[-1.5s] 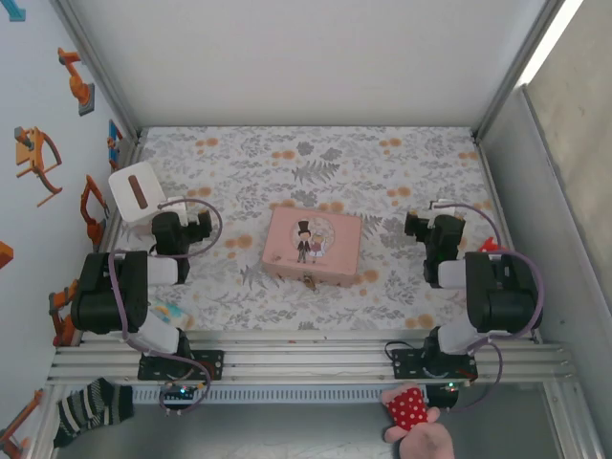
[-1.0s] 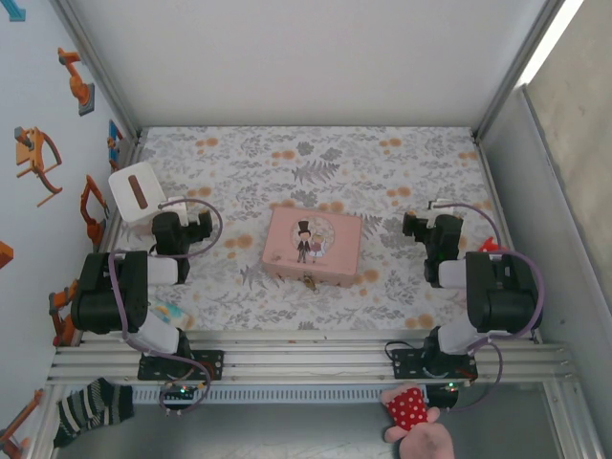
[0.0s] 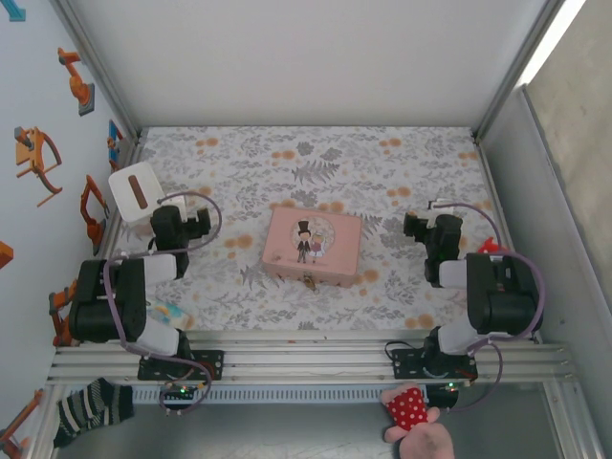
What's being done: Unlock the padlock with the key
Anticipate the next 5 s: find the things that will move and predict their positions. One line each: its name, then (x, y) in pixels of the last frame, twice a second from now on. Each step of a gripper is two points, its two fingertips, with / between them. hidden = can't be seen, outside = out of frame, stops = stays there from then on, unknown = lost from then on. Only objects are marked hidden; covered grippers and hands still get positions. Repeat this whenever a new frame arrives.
pink box with cartoon couple: (312, 246) (312, 246) (312, 246) (312, 246) (312, 246) (312, 246) (313, 245) (316, 227) stops
small brass padlock: (310, 283) (310, 283) (310, 283) (310, 283) (310, 283) (310, 283) (311, 283) (319, 265) (321, 260) stops
small metal key: (315, 291) (315, 291) (315, 291) (315, 291) (315, 291) (315, 291) (315, 291) (322, 273) stops
robot's left gripper: (168, 213)/(201, 211) (178, 194)/(210, 185) (217, 227)/(240, 215) (236, 234)/(257, 222) (238, 236)/(259, 224) (254, 246)/(275, 237) (269, 242)/(287, 236) (274, 233)/(290, 227) (250, 211)/(274, 205) (171, 216)/(204, 210) (167, 210)/(202, 205)
robot's right gripper: (414, 213)/(444, 217) (418, 191)/(449, 195) (373, 219)/(395, 226) (359, 223)/(380, 230) (357, 224)/(377, 231) (351, 233)/(370, 239) (349, 230)/(361, 235) (343, 201)/(354, 206) (364, 181)/(385, 185) (411, 202)/(442, 205) (410, 211)/(437, 212)

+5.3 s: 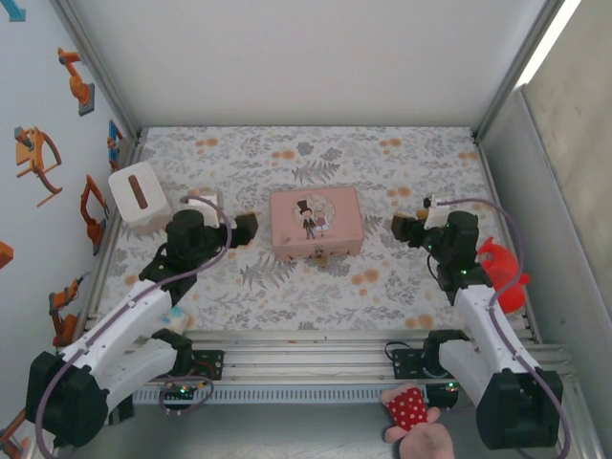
pink box with cartoon couple: (317, 223) (317, 223) (317, 223) (316, 222) (315, 221) (314, 219) (314, 219) (314, 219) (314, 215) (315, 211) (315, 209)
small brass padlock: (321, 260) (321, 260) (321, 260) (321, 259) (319, 257) (317, 255) (316, 255) (315, 255) (315, 251) (315, 246) (315, 243)
robot's left gripper: (220, 212)/(251, 215) (273, 264)/(294, 270) (276, 260)/(296, 264) (270, 259)/(291, 263) (267, 260)/(288, 264) (268, 261)/(289, 265) (268, 261)/(289, 265) (267, 264)/(288, 267) (278, 257)/(297, 254) (280, 266)/(296, 265) (280, 266)/(293, 265)
robot's right gripper: (395, 215)/(415, 213) (350, 258)/(361, 258) (327, 265)/(337, 263) (317, 262)/(328, 258) (316, 262)/(325, 258) (312, 260)/(319, 256) (311, 258)/(315, 255) (311, 257)/(312, 256) (313, 258)/(315, 258) (314, 251)/(315, 252) (311, 243)/(312, 243)

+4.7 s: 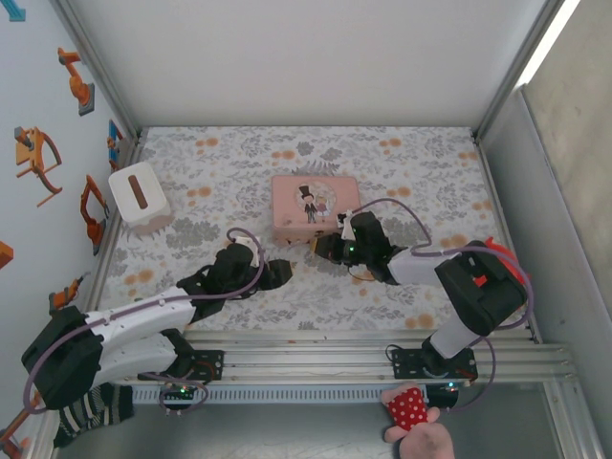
small brass padlock: (315, 244) (315, 243) (315, 242) (315, 241) (315, 242) (316, 247) (320, 253) (322, 253) (322, 253) hidden hidden
robot's left gripper: (277, 269)/(291, 268) (283, 262)/(298, 260) (294, 259)/(305, 254) (304, 261)/(310, 258) (305, 261)/(311, 258) (290, 255)/(301, 250) (297, 258)/(311, 254) (307, 255)/(321, 254) (316, 256)/(331, 257) (312, 256)/(329, 257) (310, 256)/(326, 255)
robot's right gripper: (312, 247)/(314, 248) (310, 242)/(312, 243) (311, 243)/(312, 244) (311, 244)/(312, 245) (311, 244)/(312, 244) (314, 249)/(315, 250) (316, 260)/(318, 259) (325, 256)/(338, 250) (344, 257)/(356, 255) (354, 254)/(365, 254) (354, 254)/(365, 254)

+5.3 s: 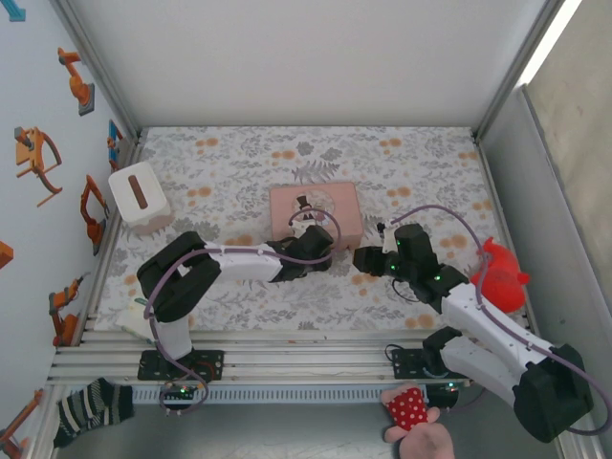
robot's left gripper: (312, 255)/(327, 255) (311, 253)/(326, 253) (314, 252)/(326, 251) (318, 252)/(325, 251) (319, 256)/(326, 255) (322, 261)/(329, 259) (328, 260)/(335, 258) stops
robot's right gripper: (354, 255)/(364, 254) (353, 254)/(363, 254) (352, 253)/(362, 253) (353, 253)/(363, 253) (350, 258)/(360, 258) (341, 275)/(348, 276) (334, 268)/(340, 268) (333, 269)/(337, 268) (332, 266)/(336, 265) stops

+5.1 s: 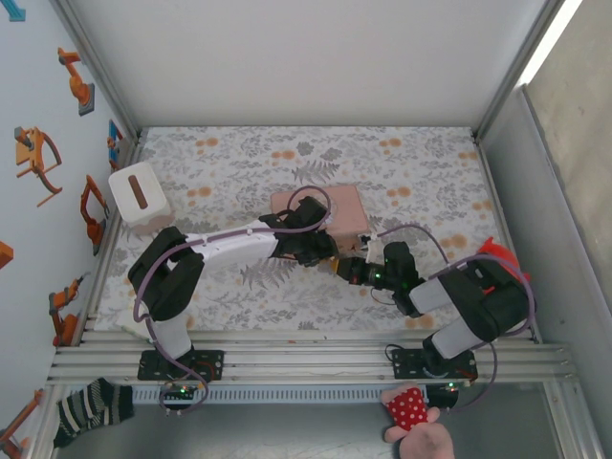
robot's right gripper: (331, 264)/(331, 264) (330, 263)/(330, 263) (331, 260)/(331, 260) (333, 257)/(333, 258) (335, 263)/(335, 263) (334, 265)/(334, 265) (336, 264)/(336, 264) (332, 264)/(332, 264) (333, 259)/(333, 259) (330, 256)/(330, 256) (333, 250)/(335, 258)

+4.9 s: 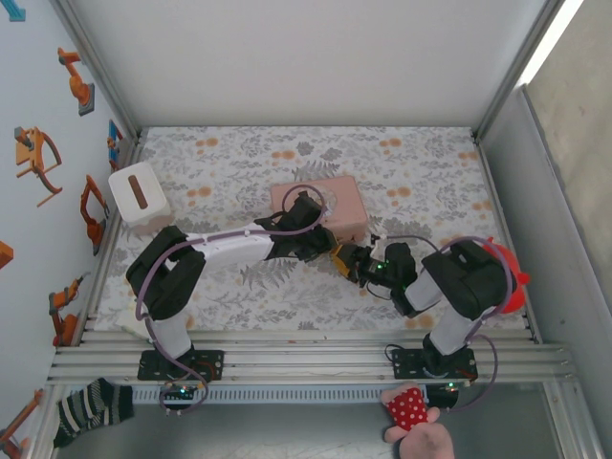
robot's right gripper: (332, 251)/(334, 258) (339, 239)/(347, 243) (325, 267)/(335, 255) (346, 283)/(345, 269) (345, 266)/(344, 259) (340, 272)/(338, 266) (338, 272)/(335, 265) (340, 267)/(338, 259) (331, 260)/(330, 257) (331, 254)/(331, 254) (335, 250)/(335, 250)

